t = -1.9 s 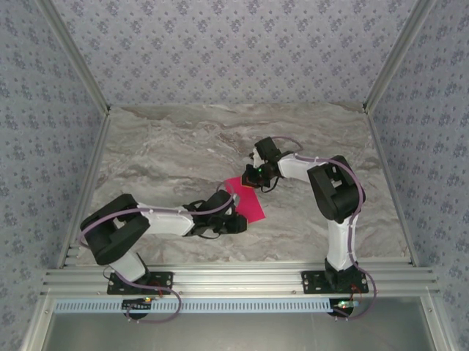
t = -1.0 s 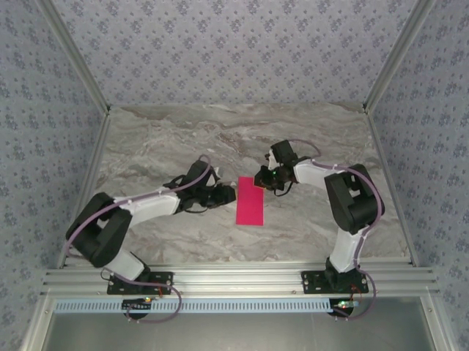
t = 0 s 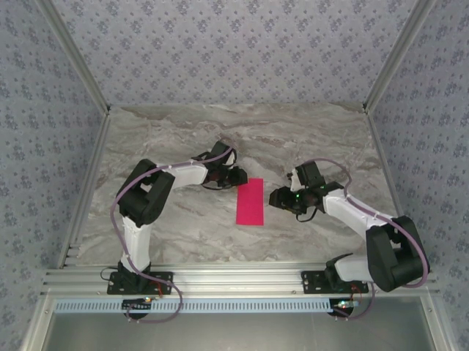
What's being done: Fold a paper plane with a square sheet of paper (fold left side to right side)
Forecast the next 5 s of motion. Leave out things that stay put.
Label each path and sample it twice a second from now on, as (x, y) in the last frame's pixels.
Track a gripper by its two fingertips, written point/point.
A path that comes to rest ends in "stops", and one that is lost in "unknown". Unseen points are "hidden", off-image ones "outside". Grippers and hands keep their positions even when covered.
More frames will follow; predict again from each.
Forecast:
robot's left gripper: (240, 184)/(246, 182) (240, 184)/(245, 182) (240, 184)/(245, 182) (231, 182)/(241, 180) (246, 206)/(258, 213) (253, 212)/(268, 223) (251, 213)/(265, 226) (252, 216)/(259, 222) (256, 218)/(256, 219) (254, 216)/(254, 216) (246, 212)/(246, 212)
robot's right gripper: (270, 203)/(281, 207) (261, 208)/(270, 213) (255, 203)/(262, 208) (256, 190)/(259, 193) (254, 187)/(255, 188) (254, 188)/(256, 190) (254, 188)/(256, 190) (254, 188)/(256, 190) (255, 190)/(257, 192) (256, 176)/(263, 181) (269, 194)/(271, 195)

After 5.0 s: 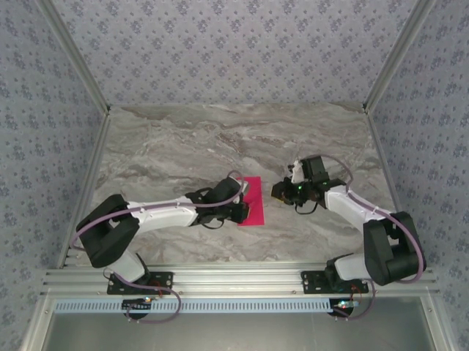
robot's left gripper: (246, 212)/(246, 212) (242, 208)/(242, 208) stops
robot's right gripper: (269, 195)/(271, 196) (263, 214)/(263, 214) (262, 217)/(262, 217) (262, 217)/(263, 217) (263, 217)/(263, 218) (263, 218)/(263, 218) (263, 218)/(263, 218) (263, 218)/(263, 218) (262, 216)/(262, 216) (251, 200)/(252, 200) (247, 202)/(247, 202)

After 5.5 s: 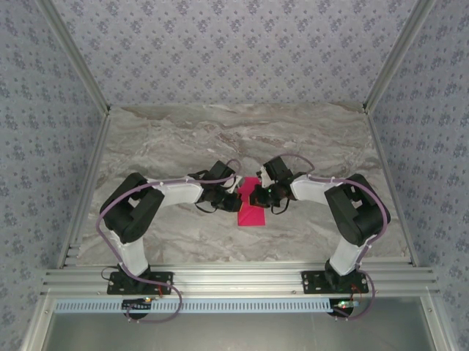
robot's left gripper: (239, 208)/(239, 208) (239, 208)/(240, 208) (236, 199)/(240, 200) (248, 218)/(252, 219) (246, 220)/(250, 220) (243, 222)/(247, 222) (243, 223)/(243, 223) stops
robot's right gripper: (250, 204)/(250, 204) (252, 205)/(252, 205) (252, 205)/(252, 205) (252, 205)/(252, 205) (252, 205)/(252, 205) (252, 205)/(252, 205) (252, 205)/(252, 205) (247, 208)/(247, 208) (247, 215)/(247, 215) (252, 213)/(253, 213) (268, 200)/(268, 200)

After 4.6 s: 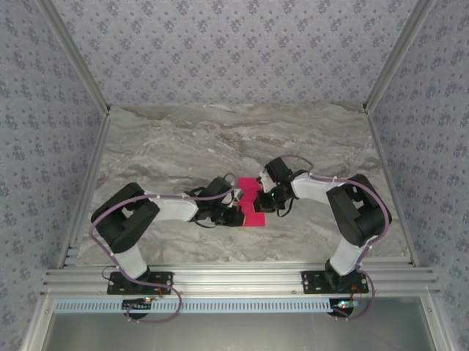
robot's left gripper: (243, 223)/(243, 223) (243, 223)/(243, 223) (243, 223)/(243, 223) (243, 223)/(243, 223) (243, 222)/(243, 222) (243, 222)/(243, 222) (251, 213)/(251, 213) (250, 218)/(250, 218) (241, 225)/(241, 225) (229, 226)/(230, 225) (237, 207)/(246, 206)
robot's right gripper: (255, 211)/(255, 211) (270, 198)/(270, 198) (252, 208)/(253, 208) (256, 207)/(256, 207) (269, 200)/(269, 200) (257, 203)/(257, 203) (258, 206)/(258, 206) (259, 206)/(259, 206) (259, 207)/(260, 207) (260, 204)/(261, 204) (272, 198)/(281, 200)

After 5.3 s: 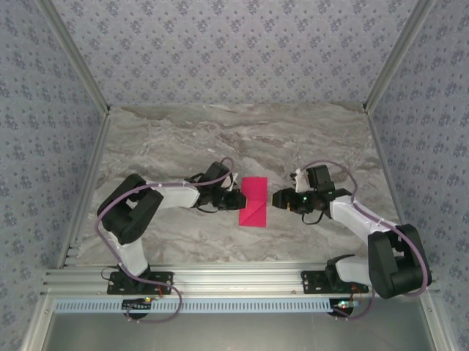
pink folded paper sheet: (253, 202) (253, 201) (253, 200) (250, 178) (237, 143) (233, 151) (229, 158) (229, 172) (229, 188) (229, 204) (235, 203)
robot's left gripper: (243, 206)/(246, 205) (243, 204)/(243, 204) (237, 204)/(242, 203) (214, 176)/(226, 172) (220, 161)/(224, 159) (222, 158)/(222, 158) (221, 167)/(221, 167) (207, 184)/(207, 184) (214, 193)/(214, 193) (236, 207)/(237, 207) (251, 202)/(262, 205)
robot's right gripper: (271, 202)/(281, 205) (260, 201)/(269, 206) (252, 200)/(253, 201) (261, 167)/(261, 167) (242, 151)/(242, 150) (237, 153)/(237, 153) (266, 150)/(275, 150) (312, 168)/(336, 172) (313, 173)/(341, 178) (314, 179)/(342, 184) (313, 182)/(341, 188)

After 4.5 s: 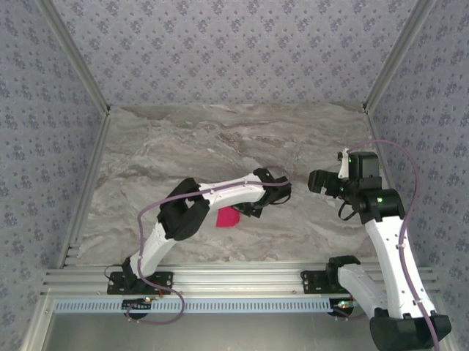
pink folded paper sheet: (229, 204) (235, 203) (242, 202) (242, 202) (242, 202) (242, 201) (243, 200) (243, 199) (242, 199) (240, 200) (240, 203)
robot's left gripper: (237, 207)/(238, 208) (251, 202)/(262, 204) (214, 192)/(227, 189) (219, 202)/(230, 197) (224, 208)/(233, 203) (230, 207)/(234, 205) (233, 201)/(233, 201) (234, 202)/(234, 202) (233, 202)/(233, 202) (218, 200)/(226, 196) (228, 187)/(231, 185)
robot's right gripper: (314, 179)/(342, 184) (313, 182)/(341, 188) (275, 189)/(288, 193) (244, 188)/(257, 189) (246, 188)/(258, 189) (252, 193)/(265, 193) (247, 218)/(262, 208) (238, 236)/(249, 217) (233, 224)/(237, 218) (237, 223)/(237, 223) (236, 225)/(236, 225)

